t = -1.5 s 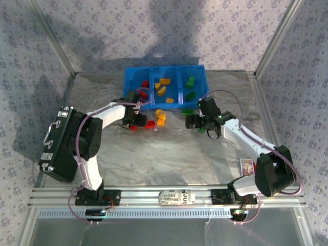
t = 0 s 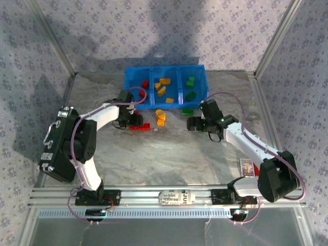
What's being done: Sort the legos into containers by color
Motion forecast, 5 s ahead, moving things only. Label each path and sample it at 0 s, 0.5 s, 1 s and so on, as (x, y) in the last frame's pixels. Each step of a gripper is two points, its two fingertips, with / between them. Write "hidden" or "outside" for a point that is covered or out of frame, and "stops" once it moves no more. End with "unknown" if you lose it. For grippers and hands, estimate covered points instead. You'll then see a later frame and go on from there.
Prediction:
red lego brick: (133, 126) (133, 126) (133, 126) (133, 126) hidden (135, 126) (137, 116) (141, 98) stops
robot's left gripper: (129, 125)/(140, 125) (128, 124)/(136, 123) (128, 124)/(136, 124) (129, 126)/(137, 126) (129, 127)/(137, 127) (132, 128)/(139, 128) (132, 122)/(137, 123) (131, 93)/(145, 94) (122, 118)/(137, 118) (116, 136)/(132, 135) (116, 136)/(131, 135)
robot's right gripper: (191, 124)/(208, 124) (191, 124)/(207, 125) (190, 125)/(207, 125) (190, 126)/(206, 126) (190, 127)/(207, 127) (190, 127)/(207, 127) (191, 126)/(208, 127) (188, 128)/(205, 128) (169, 120)/(185, 118) (156, 116)/(170, 113) (159, 118)/(166, 116)

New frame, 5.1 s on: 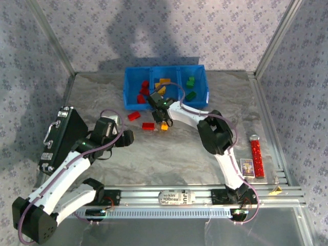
square yellow lego brick: (165, 126) (163, 129) (162, 132) (162, 133) hidden hidden hidden (173, 95) stops
robot's left gripper: (115, 137)/(131, 135) (120, 139)/(135, 138) (122, 139)/(137, 138) (120, 139)/(135, 137) (119, 139)/(133, 138) (120, 141)/(134, 139) (120, 126)/(134, 124) (124, 119)/(137, 119) (126, 115)/(139, 115) (134, 115)/(145, 116) (136, 116)/(143, 117)
robot's right gripper: (160, 118)/(166, 116) (159, 88)/(175, 85) (160, 120)/(172, 116) (158, 132)/(169, 129) (163, 129)/(167, 128) (162, 89)/(177, 87) (166, 113)/(182, 109) (179, 122)/(194, 120) (180, 124)/(196, 123) stops

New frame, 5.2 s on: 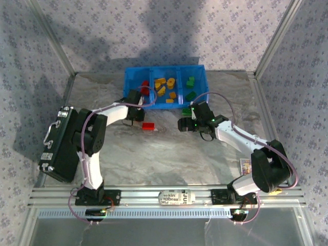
red lego brick: (148, 126) (148, 126) (148, 126) (147, 123) (143, 108) (138, 93) (137, 87) (138, 90) stops
robot's left gripper: (137, 117)/(141, 117) (134, 89)/(143, 90) (137, 120)/(151, 122) (139, 124)/(155, 127) (144, 127)/(155, 128) (136, 114)/(146, 114) (129, 91)/(147, 91) (129, 119)/(147, 119) (125, 139)/(142, 138) (122, 140)/(139, 138) (121, 141)/(138, 139)
robot's right gripper: (181, 125)/(196, 123) (181, 124)/(196, 123) (190, 125)/(205, 125) (191, 126)/(206, 126) (194, 126)/(209, 127) (195, 126)/(209, 127) (200, 127)/(217, 129) (200, 126)/(213, 128) (197, 128)/(207, 128) (198, 128)/(204, 128) (193, 128)/(198, 127)

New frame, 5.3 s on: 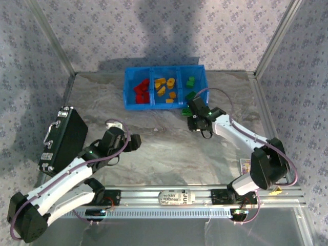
small green lego brick: hidden hidden (200, 121) (200, 121) (200, 121) (200, 121) (200, 121) (197, 121) (194, 117) hidden hidden
robot's left gripper: (121, 140)/(138, 138) (123, 140)/(139, 139) (124, 142)/(141, 142) (130, 142)/(146, 145) (131, 141)/(148, 145) (134, 141)/(150, 144) (135, 141)/(151, 145) (135, 141)/(150, 145) (135, 141)/(150, 145) (137, 141)/(152, 146) (137, 142)/(153, 146)
robot's right gripper: (192, 125)/(198, 124) (194, 100)/(200, 99) (194, 87)/(199, 87) (187, 83)/(203, 82) (191, 96)/(205, 95) (196, 110)/(207, 110) (197, 119)/(206, 119) (196, 121)/(201, 120) (193, 117)/(197, 116) (194, 98)/(199, 97) (198, 79)/(204, 78)

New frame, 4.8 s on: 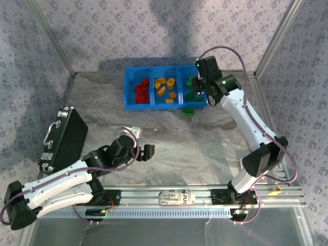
long green lego brick: (188, 112) (188, 112) (188, 112) (188, 112) (188, 112) (188, 112) (188, 112) (188, 112) hidden hidden (203, 153)
robot's right gripper: (197, 84)/(202, 83) (197, 77)/(202, 77) (196, 81)/(200, 81) (195, 87)/(199, 87) (189, 83)/(205, 82) (188, 96)/(203, 95) (183, 111)/(200, 110) (183, 115)/(198, 116) (182, 113)/(196, 114) (181, 111)/(193, 112) (181, 112)/(189, 112)

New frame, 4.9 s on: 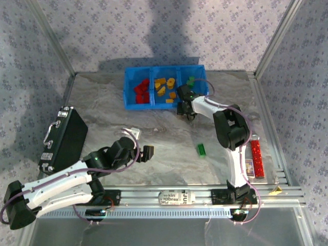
long green lego brick: (201, 150) (207, 169) (207, 169) (207, 169) (207, 170) (207, 171) (198, 163) (191, 130) (192, 99) (200, 81) (199, 78)
robot's left gripper: (136, 143)/(152, 147) (136, 143)/(152, 147) (141, 143)/(156, 148) (142, 143)/(157, 148) (141, 144)/(156, 148) (140, 144)/(156, 149) (139, 144)/(155, 149) (140, 145)/(156, 150) (148, 144)/(163, 150) (151, 143)/(165, 150) (152, 142)/(167, 149)
robot's right gripper: (181, 111)/(189, 112) (185, 117)/(201, 117) (199, 151)/(213, 150) (204, 164)/(216, 164) (201, 166)/(214, 166) (201, 169)/(210, 169) (197, 165)/(202, 165) (187, 127)/(193, 128) (188, 96)/(193, 96) (197, 78)/(202, 79) (196, 76)/(201, 77)

